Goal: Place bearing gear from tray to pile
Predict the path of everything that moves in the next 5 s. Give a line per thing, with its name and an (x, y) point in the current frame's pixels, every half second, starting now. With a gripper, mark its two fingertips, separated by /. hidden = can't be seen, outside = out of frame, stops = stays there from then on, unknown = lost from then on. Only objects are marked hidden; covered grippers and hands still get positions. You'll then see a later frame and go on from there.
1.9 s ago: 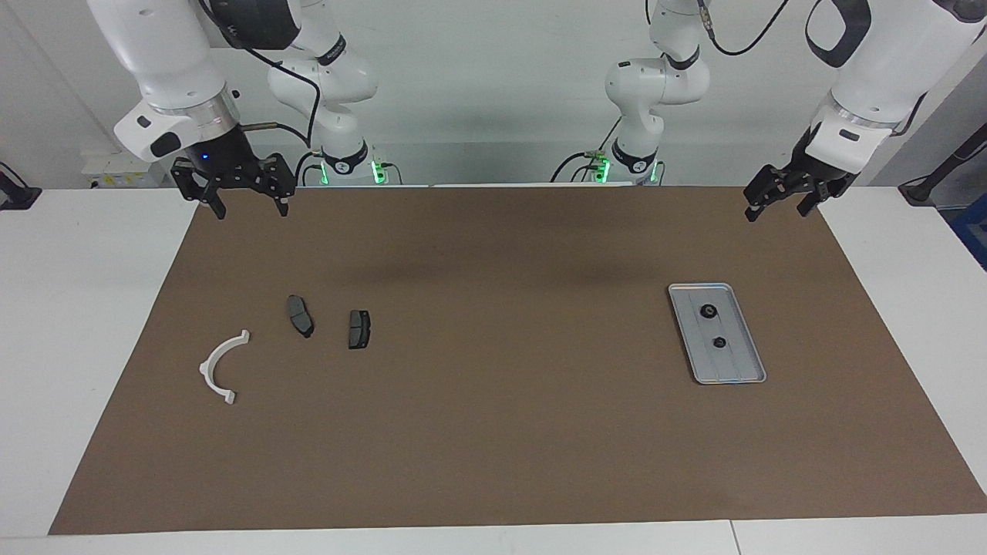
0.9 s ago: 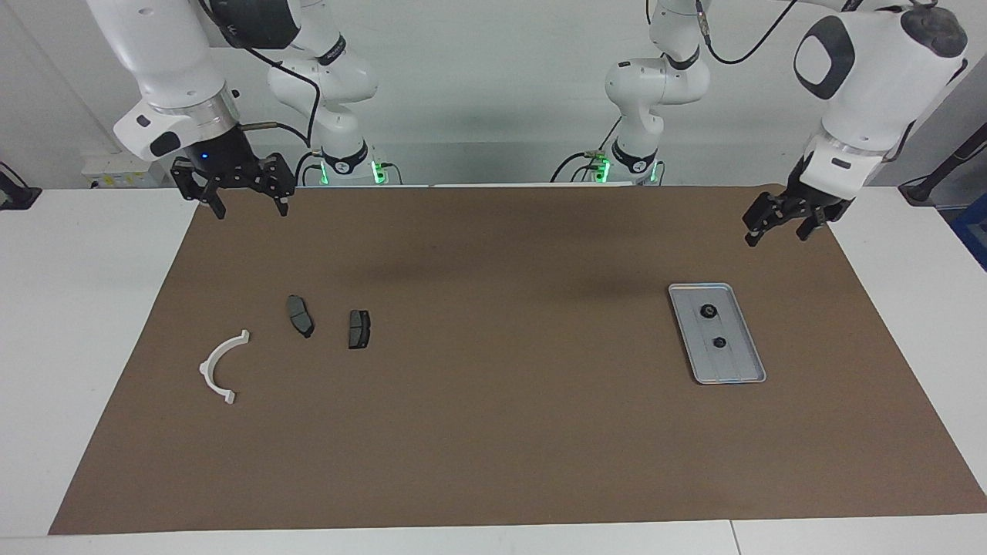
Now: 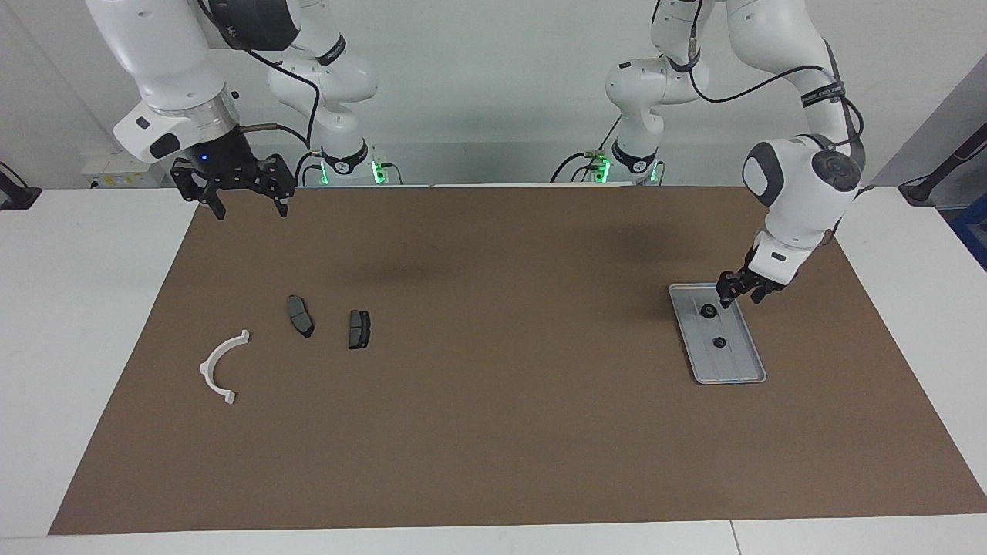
larger black bearing gear: (708, 310) (708, 310) (708, 310) (708, 310) (694, 316) (603, 327) (536, 336) stops
robot's left gripper: (726, 305)/(755, 301) (708, 316)/(736, 312) (700, 318)/(723, 314) (700, 317)/(719, 314) (693, 324)/(706, 321) (599, 337)/(612, 331) (529, 344)/(542, 338) (529, 347)/(547, 338) (588, 350)/(623, 331) (688, 349)/(724, 337) (705, 348)/(733, 343)
robot's right gripper: (224, 215)/(281, 212) (221, 216)/(278, 214) (221, 217)/(278, 215) (221, 223)/(277, 222) (218, 224)/(274, 223) (218, 224)/(274, 223) (231, 232)/(287, 230) (241, 243)/(296, 240) (265, 259)/(320, 256) (360, 280)/(410, 285) (446, 296)/(491, 308)

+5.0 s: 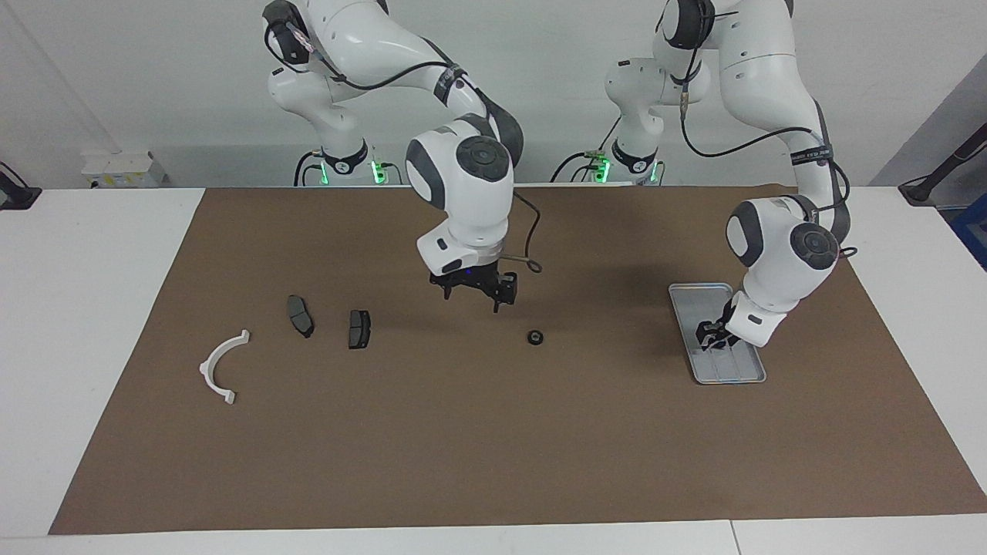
larger black bearing gear: (535, 338) (535, 338) (535, 338) (535, 338) (535, 338) (535, 338) (536, 337) (508, 350) (420, 368) (336, 385) (333, 394)
smaller black bearing gear: (719, 342) (719, 342) (719, 342) (719, 342) (720, 339) (728, 323) (733, 313) (724, 313) (647, 320) (552, 347) (548, 351)
robot's left gripper: (705, 348)/(732, 343) (706, 345)/(730, 341) (710, 344)/(730, 340) (710, 345)/(730, 342) (714, 345)/(723, 343) (727, 322)/(737, 320) (732, 313)/(742, 311) (726, 314)/(736, 312) (661, 323)/(670, 319) (549, 350)/(558, 345) (546, 355)/(555, 350)
robot's right gripper: (449, 297)/(494, 310) (490, 316)/(531, 330) (506, 326)/(545, 341) (515, 330)/(554, 345) (514, 335)/(550, 349) (517, 336)/(548, 348) (527, 339)/(545, 347) (513, 350)/(527, 355) (414, 370)/(432, 372) (332, 390)/(350, 390) (327, 399)/(344, 398)

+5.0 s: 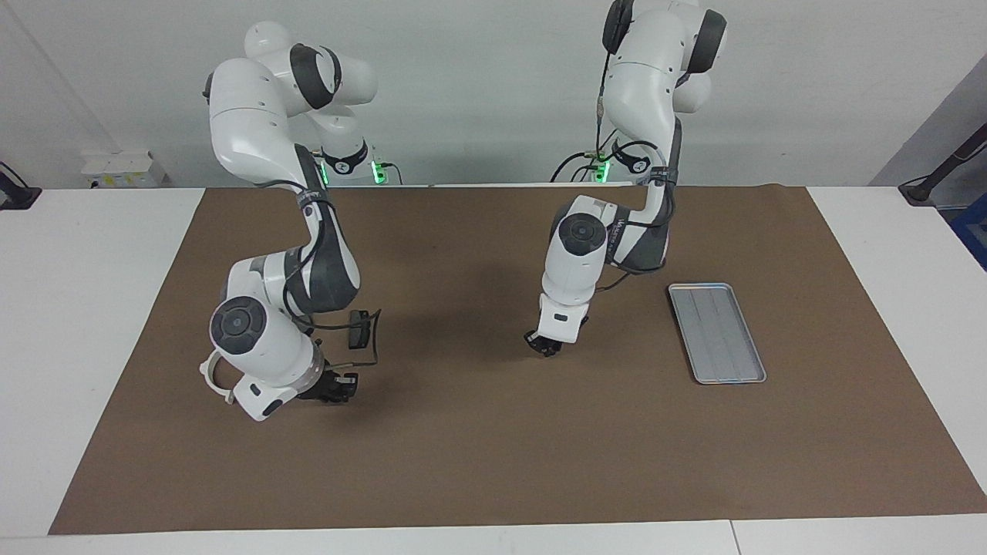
robot's left gripper: (546, 355)/(555, 350) (542, 353)/(550, 348) (541, 353)/(550, 348) (533, 357)/(559, 342) (613, 330)/(647, 307) (728, 243)/(767, 228) (733, 233)/(774, 221) stops
robot's right gripper: (327, 399)/(344, 398) (319, 410)/(336, 410) (319, 410)/(338, 409) (305, 404)/(350, 402) (361, 366)/(407, 373) (466, 340)/(507, 357) (510, 333)/(548, 352) (523, 340)/(559, 358) (529, 341)/(560, 356) (544, 345)/(554, 350) (544, 345)/(554, 350)

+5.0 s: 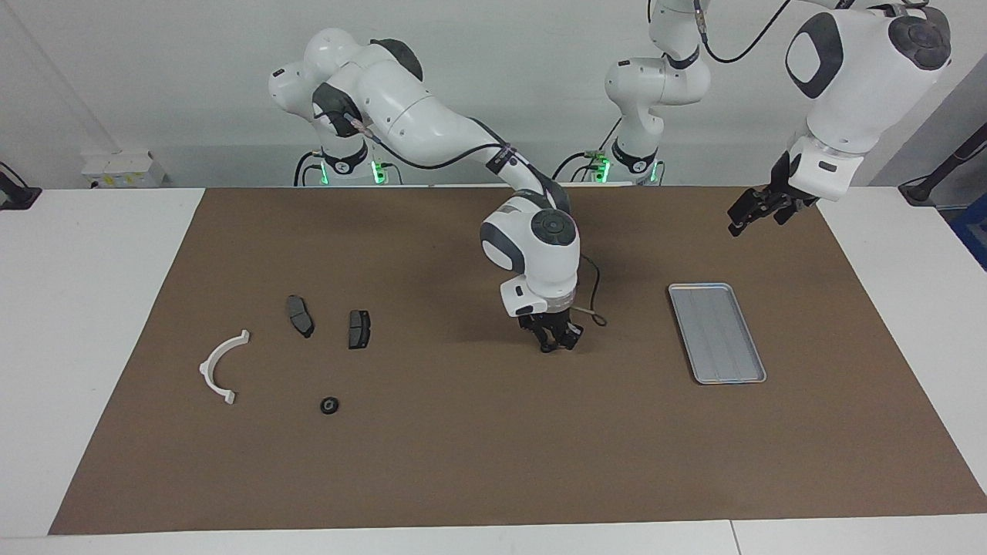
smaller black bearing gear: (546, 348) (523, 353) (426, 390) (312, 415) (263, 415) (272, 418) stops
robot's right gripper: (544, 345)/(554, 349) (520, 348)/(531, 353) (424, 385)/(437, 388) (306, 411)/(321, 411) (255, 408)/(269, 409) (269, 411)/(282, 412) (270, 413)/(286, 414) (241, 376)/(290, 380) (211, 291)/(270, 292) (189, 216)/(254, 211) (214, 204)/(273, 199)

